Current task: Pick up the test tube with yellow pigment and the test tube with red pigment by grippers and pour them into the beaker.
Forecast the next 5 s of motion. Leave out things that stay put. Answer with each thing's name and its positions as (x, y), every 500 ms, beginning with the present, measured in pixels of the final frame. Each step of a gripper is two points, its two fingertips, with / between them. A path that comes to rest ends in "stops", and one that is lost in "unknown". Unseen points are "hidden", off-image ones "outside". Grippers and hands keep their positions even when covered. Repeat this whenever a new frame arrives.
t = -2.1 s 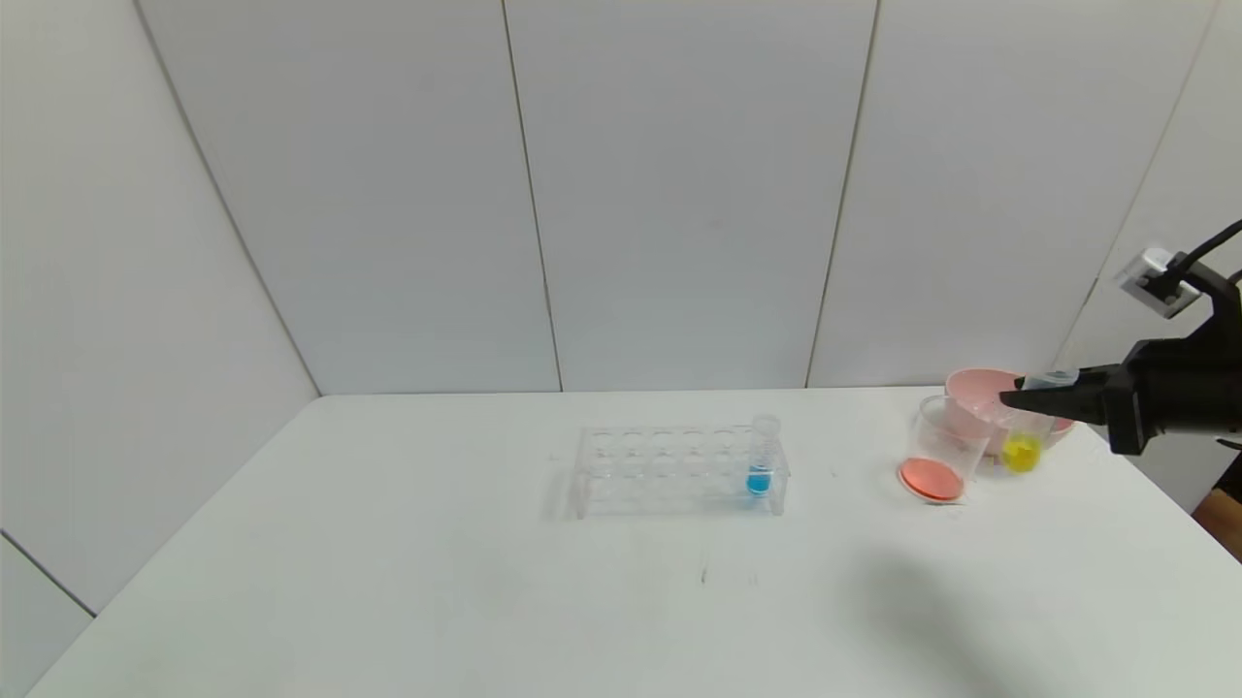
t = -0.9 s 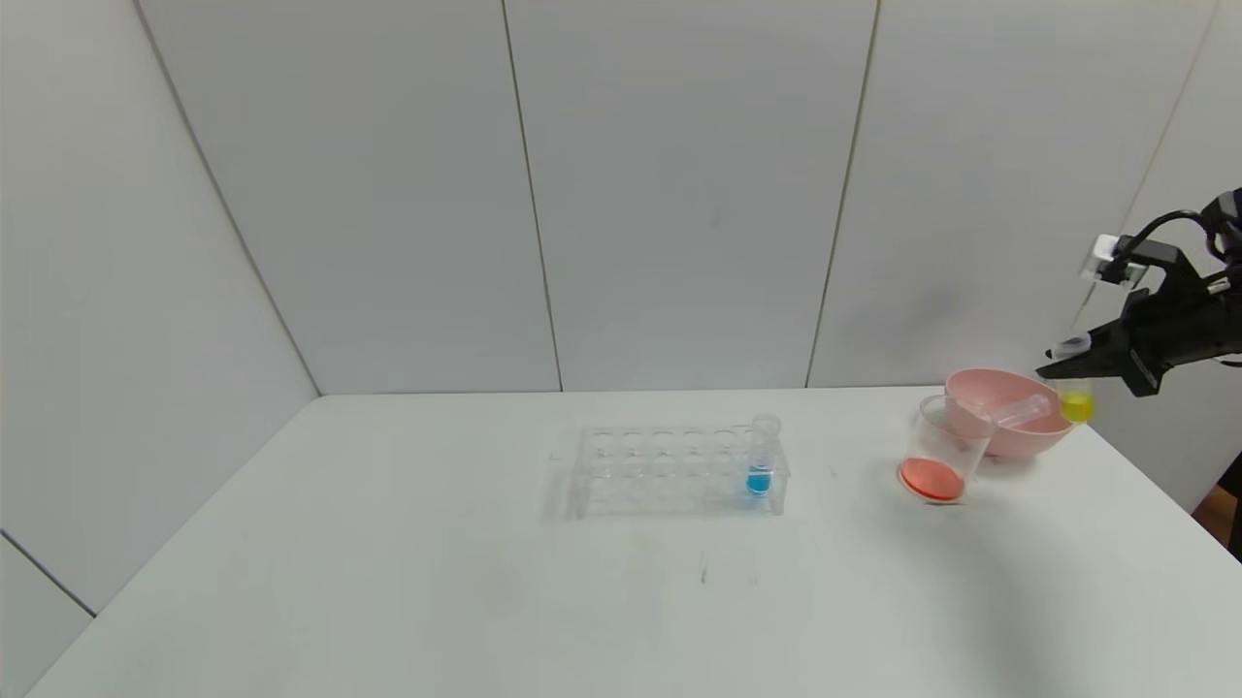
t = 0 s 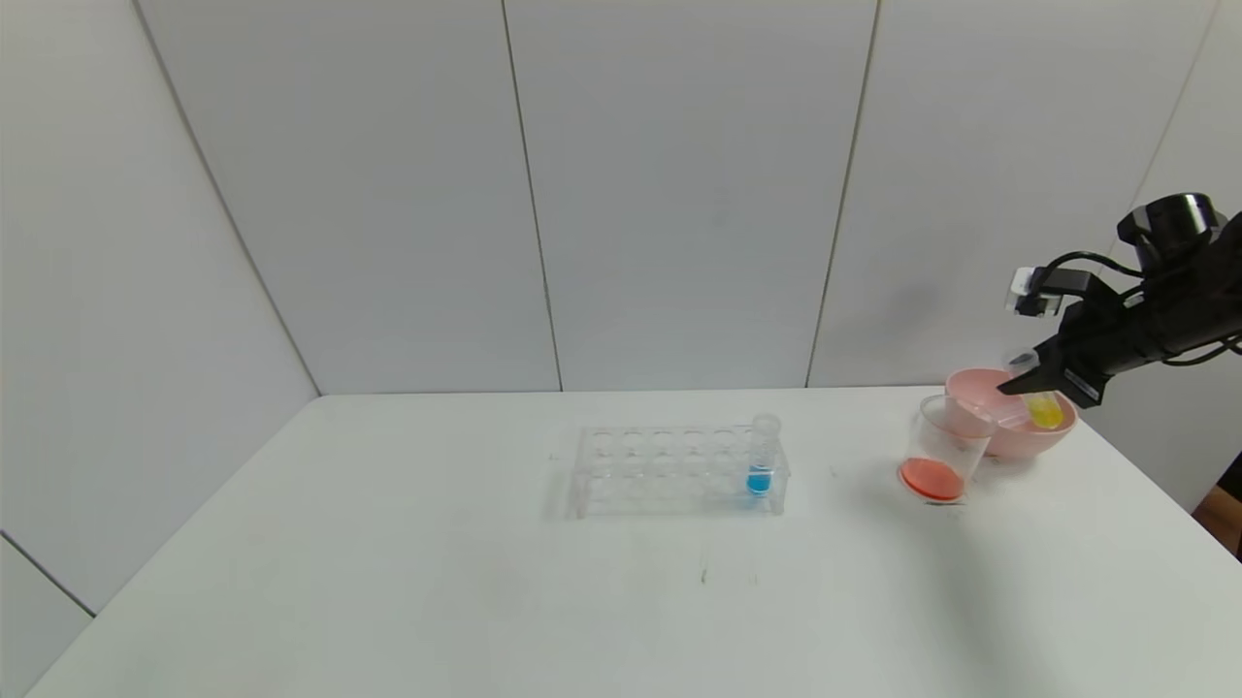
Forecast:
robot's right gripper: (1006, 388)/(1012, 372) (1012, 392)/(1017, 375) (1020, 388)/(1025, 369) (1020, 390)/(1023, 370) (1015, 396)/(1017, 375) (1011, 410)/(1010, 389) (1013, 415)/(1012, 394) (1018, 412)/(1015, 390) (1017, 414)/(1012, 392) stops

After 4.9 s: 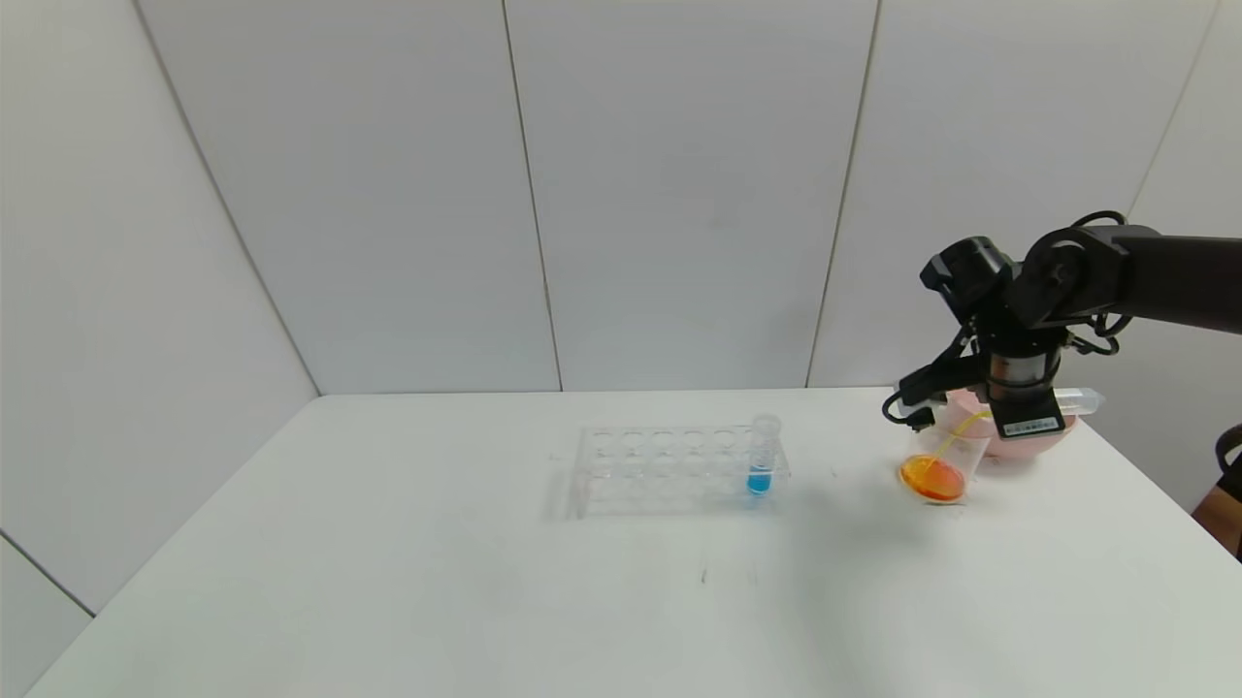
test tube with yellow pigment: (1044, 405) (1048, 405) (1050, 403) (1048, 400) (1065, 395) (1086, 389) (1094, 367) (1079, 330) (1064, 331) (1039, 342) (1020, 353)
robot's right gripper: (1017, 421)/(1009, 399) (1022, 421)/(1013, 399) (1023, 421)/(1013, 398) (1027, 417)/(1018, 395) (1040, 425)/(1038, 403) (1079, 402)/(1083, 385) (1069, 353)/(1077, 344) (1071, 295)/(1087, 291) (1054, 302)/(1073, 300) (1033, 319)/(1053, 318) (1016, 334)/(1036, 333)

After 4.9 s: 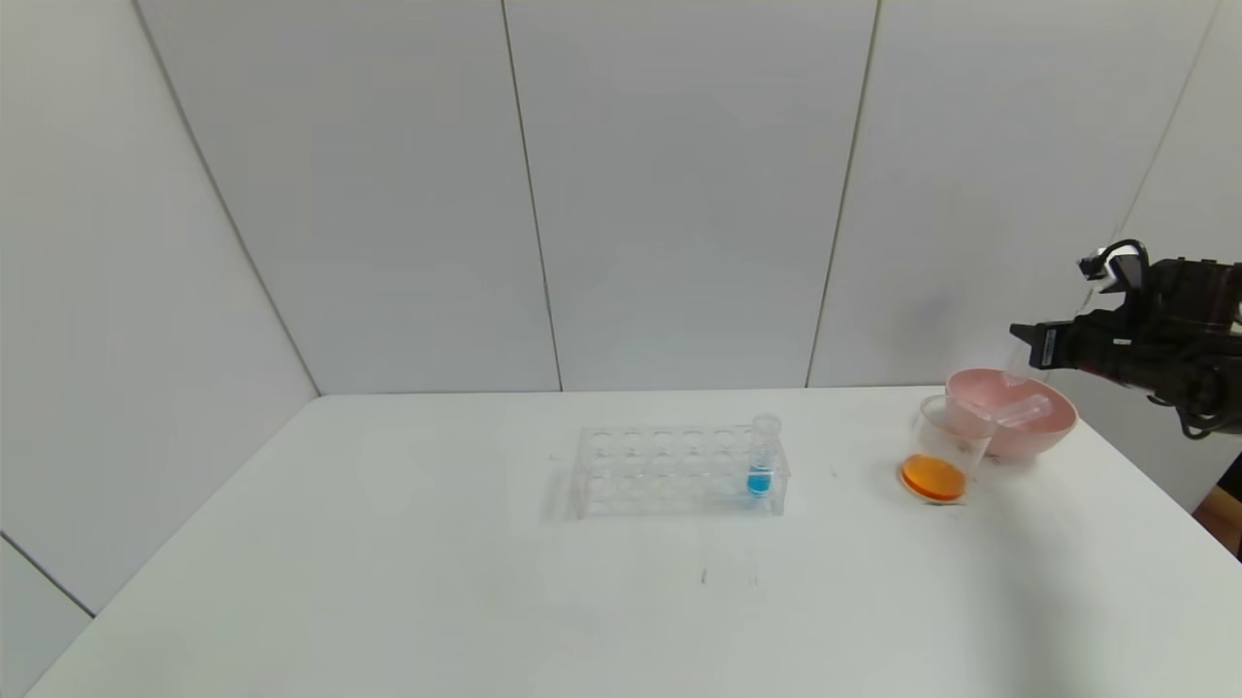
test tube with yellow pigment: (1021, 351) (1017, 362) (1014, 409) (1003, 411) stops
robot's right gripper: (1020, 329)/(1040, 328) (1016, 338)/(1035, 337) (1001, 342)/(1049, 339) (978, 326)/(1039, 321) (918, 301)/(988, 293) (985, 276)/(1074, 263) (1186, 265)/outside outside stops

